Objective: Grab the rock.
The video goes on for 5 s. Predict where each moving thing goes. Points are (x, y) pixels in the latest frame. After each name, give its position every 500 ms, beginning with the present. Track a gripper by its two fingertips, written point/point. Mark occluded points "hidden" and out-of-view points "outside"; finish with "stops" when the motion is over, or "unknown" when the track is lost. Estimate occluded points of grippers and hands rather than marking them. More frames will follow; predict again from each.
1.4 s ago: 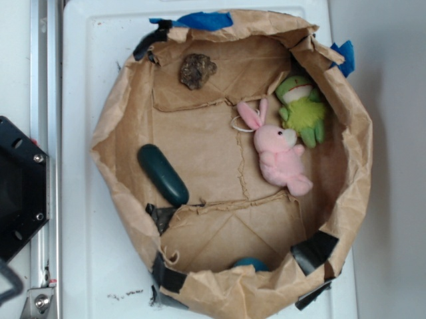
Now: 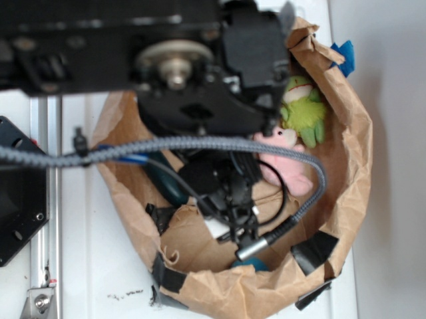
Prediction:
black gripper: (166, 133)/(240, 126) (166, 119)/(238, 110) (181, 114)/(248, 95) (191, 110)/(255, 83) (180, 96)/(233, 63) (180, 94)/(230, 60) (206, 76)/(250, 43) (209, 78)/(252, 45) (206, 76)/(250, 43) (204, 71)/(244, 40) (192, 75)/(233, 43)

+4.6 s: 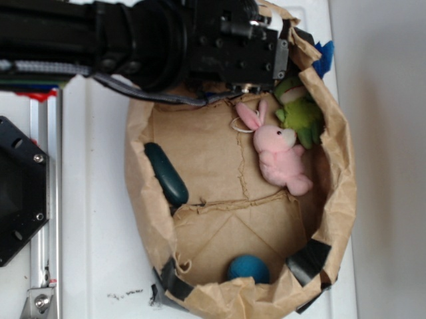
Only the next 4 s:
black gripper: (203, 70)/(243, 40) (190, 76)/(231, 45) (181, 81)/(224, 51) (180, 84)/(220, 55) (196, 86)/(223, 66) (198, 84)/(224, 65) (196, 78)/(222, 60) (220, 70)/(245, 53) (221, 105)/(254, 90)

